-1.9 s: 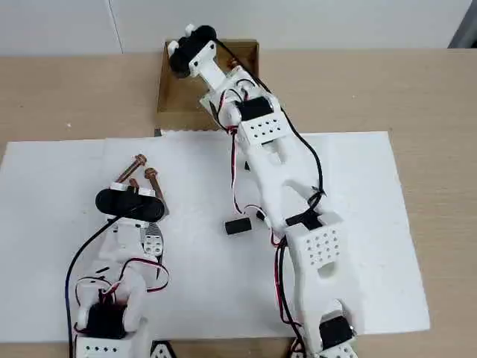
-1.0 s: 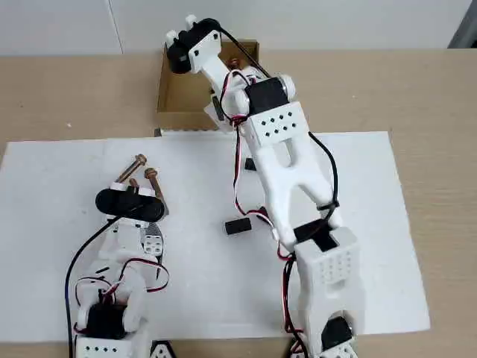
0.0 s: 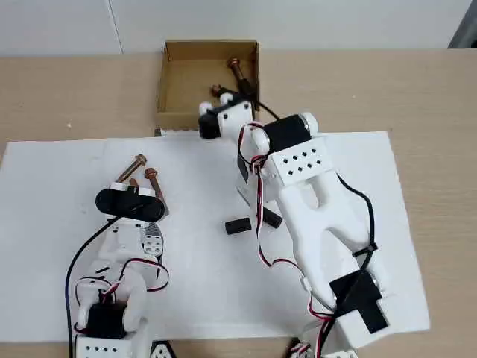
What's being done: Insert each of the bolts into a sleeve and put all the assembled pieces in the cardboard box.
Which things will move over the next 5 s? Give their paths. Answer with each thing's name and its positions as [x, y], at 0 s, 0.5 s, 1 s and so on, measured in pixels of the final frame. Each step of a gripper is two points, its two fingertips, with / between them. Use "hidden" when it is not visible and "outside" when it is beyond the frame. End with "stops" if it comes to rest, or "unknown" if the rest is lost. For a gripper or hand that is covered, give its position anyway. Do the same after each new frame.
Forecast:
left gripper: [147, 201]/[152, 201] [147, 201]/[152, 201] [147, 201]/[152, 201] [147, 201]/[152, 201] [138, 198]/[143, 198] [126, 194]/[131, 194] [116, 183]/[123, 184] [104, 167]/[116, 169] [109, 160]/[133, 173] [118, 156]/[141, 174] [124, 159]/[141, 171]
right gripper: [255, 200]/[276, 186] [258, 212]/[275, 197] [262, 224]/[274, 208] [262, 220]/[272, 207] [287, 202]/[297, 193] [334, 193]/[345, 188] [361, 209]/[374, 206] [370, 225]/[383, 223] [368, 227]/[381, 225] [366, 226]/[379, 224] [366, 222]/[379, 220]

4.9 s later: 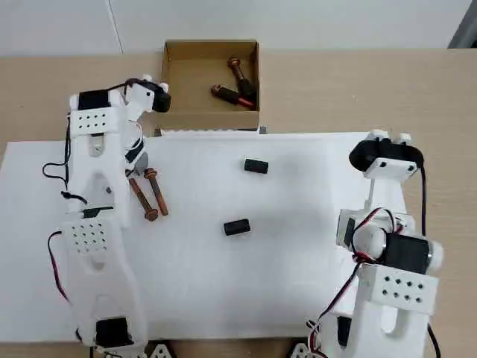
copper bolt: [128, 172] hidden hidden hidden [157, 155] [172, 169] [186, 182] [207, 195] [214, 199] [216, 202] [224, 221]
left gripper: [123, 157]/[142, 172] [129, 164]/[137, 171] [138, 160]/[147, 165] [146, 156]/[157, 160] [155, 152]/[166, 154] [167, 163]/[178, 163] [179, 174]/[190, 172] [198, 184]/[210, 181] [205, 188]/[217, 184] [206, 189]/[218, 186] [216, 208]/[229, 206]
right gripper: [366, 223]/[379, 221] [367, 220]/[379, 218] [353, 220]/[366, 218] [340, 221]/[353, 217] [326, 221]/[339, 217] [287, 225]/[300, 220] [248, 228]/[260, 222] [230, 226]/[242, 220] [228, 226]/[240, 219] stops

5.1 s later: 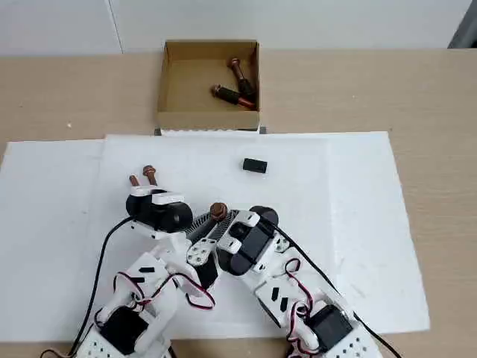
copper bolt: [227, 226] [233, 227] [246, 225] [271, 215] [286, 198] [273, 144] hidden hidden [213, 99] stops
left gripper: [218, 213]/[231, 211] [225, 213]/[236, 216] [186, 198]/[207, 202] [152, 190]/[159, 190] [145, 194]/[151, 194] stops
right gripper: [225, 229]/[238, 222] [227, 227]/[239, 221] [238, 223]/[251, 217] [263, 213]/[276, 208] [276, 194]/[289, 189] [258, 132]/[270, 126] [228, 91]/[238, 84] [212, 102]/[224, 90] [217, 107]/[235, 89] [228, 122]/[245, 105] [237, 143]/[251, 126]

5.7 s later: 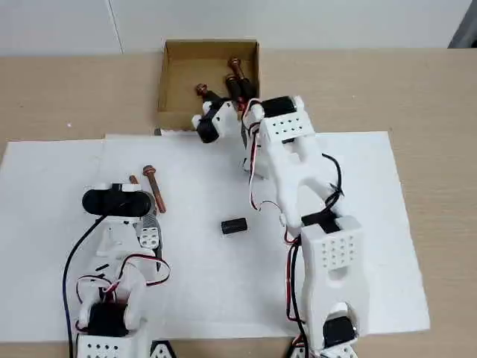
copper bolt: [154, 188] [154, 188] [154, 188] [154, 188] [154, 188] [154, 188] [154, 188] [154, 188] [154, 188] [152, 182] [153, 166]
black sleeve: [255, 166] hidden hidden hidden hidden hidden hidden hidden hidden hidden [358, 207]
left gripper: [145, 194]/[151, 194] [145, 194]/[151, 194] [142, 194]/[148, 194] [132, 193]/[138, 193] [121, 192]/[127, 192] [116, 190]/[127, 190] [124, 183]/[140, 184] [134, 176]/[157, 177] [139, 181]/[162, 181] [143, 177]/[159, 178] [149, 158]/[158, 159]
right gripper: [250, 173]/[261, 155] [251, 172]/[259, 157] [256, 173]/[262, 161] [280, 180]/[287, 169] [303, 188]/[312, 178] [347, 210]/[357, 201] [355, 215]/[365, 207] [354, 217]/[365, 209] [354, 217]/[364, 209] [355, 213]/[365, 205] [358, 212]/[368, 204]

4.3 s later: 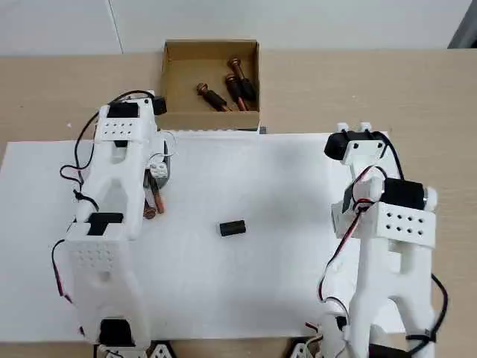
copper bolt: [154, 188] [149, 172] [159, 157] [157, 163] [161, 169] [173, 172] [196, 173] [207, 186] [213, 199] [221, 213] [229, 221]
black sleeve: hidden [356, 202] [362, 213] [357, 219] [302, 207] [260, 204] [241, 211] [236, 211] [234, 214] [233, 220] [233, 222]
left gripper: [142, 185]/[162, 186] [145, 165]/[154, 166] [155, 148]/[165, 150] [153, 150]/[163, 151] [153, 157]/[164, 156] [162, 163]/[174, 161] [185, 167]/[199, 163] [195, 179]/[208, 174] [202, 191]/[215, 187] [206, 201]/[224, 198] [195, 192]/[233, 197]
right gripper: [354, 217]/[364, 209] [356, 208]/[367, 199] [360, 219]/[371, 211] [350, 221]/[364, 219] [295, 212]/[308, 209] [254, 210]/[267, 205] [234, 217]/[248, 211] [230, 217]/[243, 210] [227, 220]/[241, 213] [226, 225]/[239, 218] [227, 225]/[240, 219]

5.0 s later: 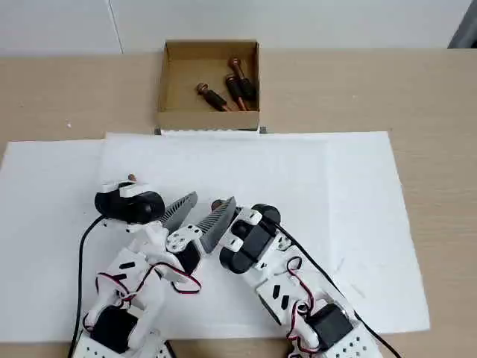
copper bolt: [215, 99] [215, 99] [215, 99] [215, 99] [215, 99] hidden [200, 113] stops
copper bolt: [229, 221] [256, 208] [268, 197] [253, 139] [229, 85] [225, 86] hidden hidden hidden hidden hidden
black sleeve: [215, 100] [215, 100] [215, 100] [215, 100] [215, 100] hidden [202, 113] stops
black sleeve: [233, 222] [256, 207] [267, 196] [251, 137] [230, 80] hidden hidden hidden hidden hidden hidden
left gripper: [195, 192]/[233, 197] [154, 177]/[160, 177] [154, 195]/[161, 195] [154, 199]/[160, 199] [155, 201]/[161, 201] [155, 201]/[161, 201] [155, 201]/[161, 201] [149, 197]/[155, 197] [142, 192]/[148, 192] [133, 192]/[139, 192] [124, 191]/[130, 191]
right gripper: [227, 225]/[240, 219] [250, 213]/[263, 207] [260, 198]/[273, 193] [245, 142]/[258, 136] [224, 88]/[235, 80] [218, 90]/[231, 78] [215, 95]/[233, 79] [220, 100]/[239, 85] [227, 107]/[246, 92] [226, 148]/[245, 132] [226, 189]/[244, 172]

